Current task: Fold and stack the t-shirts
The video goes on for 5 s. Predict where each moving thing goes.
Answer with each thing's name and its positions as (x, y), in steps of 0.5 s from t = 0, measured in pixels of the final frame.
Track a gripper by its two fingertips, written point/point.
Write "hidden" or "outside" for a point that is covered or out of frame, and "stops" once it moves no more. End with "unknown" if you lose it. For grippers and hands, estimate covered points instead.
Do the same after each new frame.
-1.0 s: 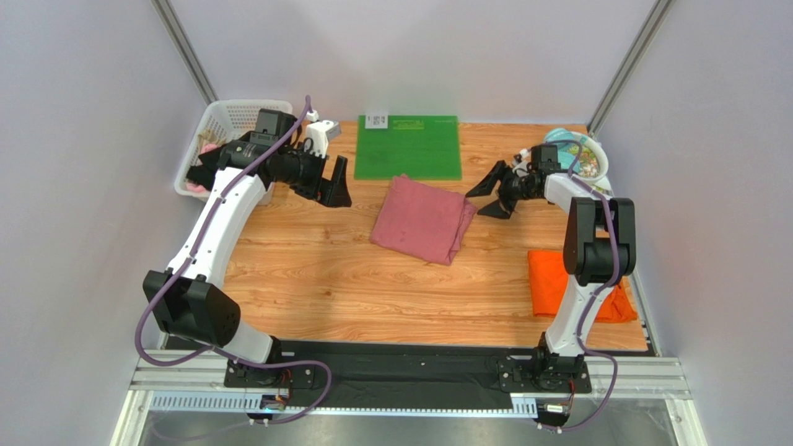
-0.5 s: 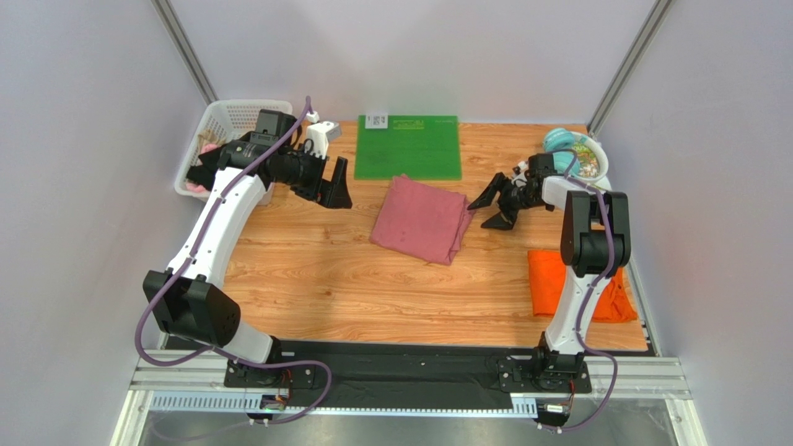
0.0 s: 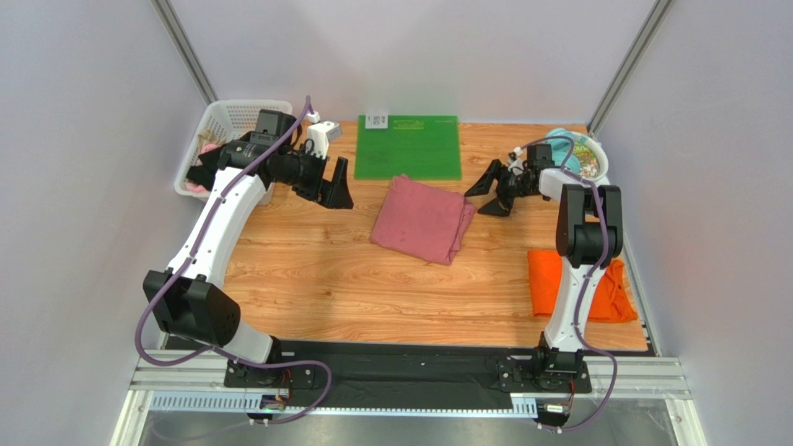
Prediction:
folded dusty-pink t-shirt: (423, 219) (418, 220) (405, 225) (423, 234) (471, 247) (514, 249) (542, 247) (552, 231) (564, 222) (565, 240) (556, 266)
robot's right gripper: (466, 195)/(479, 210) (439, 204)/(454, 217) (438, 220)/(438, 220) (455, 209)/(455, 209) (500, 238)/(500, 238) (544, 232)/(544, 232) (573, 235)/(573, 235) (585, 202)/(585, 202) (594, 201)/(594, 201) (584, 230)/(584, 230) (583, 277)/(583, 277)

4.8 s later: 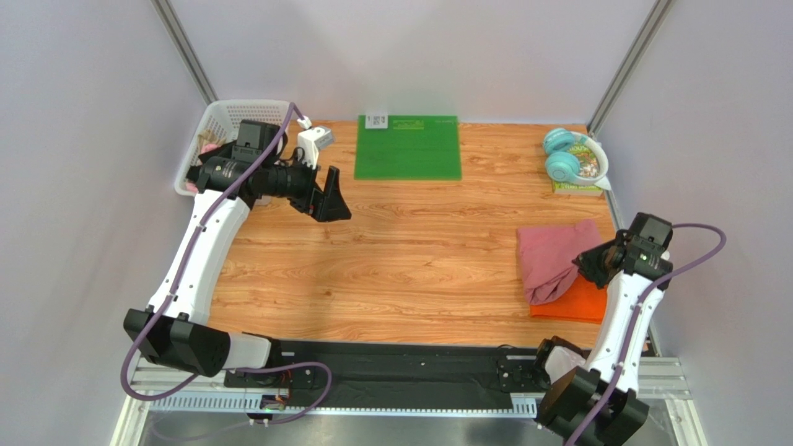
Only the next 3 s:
folded dusty-pink t-shirt: (556, 259) (556, 275) (562, 281) stops
robot's left gripper: (329, 201)/(351, 215) (328, 201)/(350, 215) (327, 193)/(350, 207) (326, 193)/(349, 206) (323, 193)/(347, 207) (316, 191)/(343, 205) (295, 191)/(328, 204)
robot's right gripper: (577, 265)/(577, 265) (573, 280)/(581, 297) (590, 259)/(601, 282) (537, 252)/(544, 278) (530, 274)/(538, 298) (554, 208)/(568, 232) (476, 214)/(506, 225)

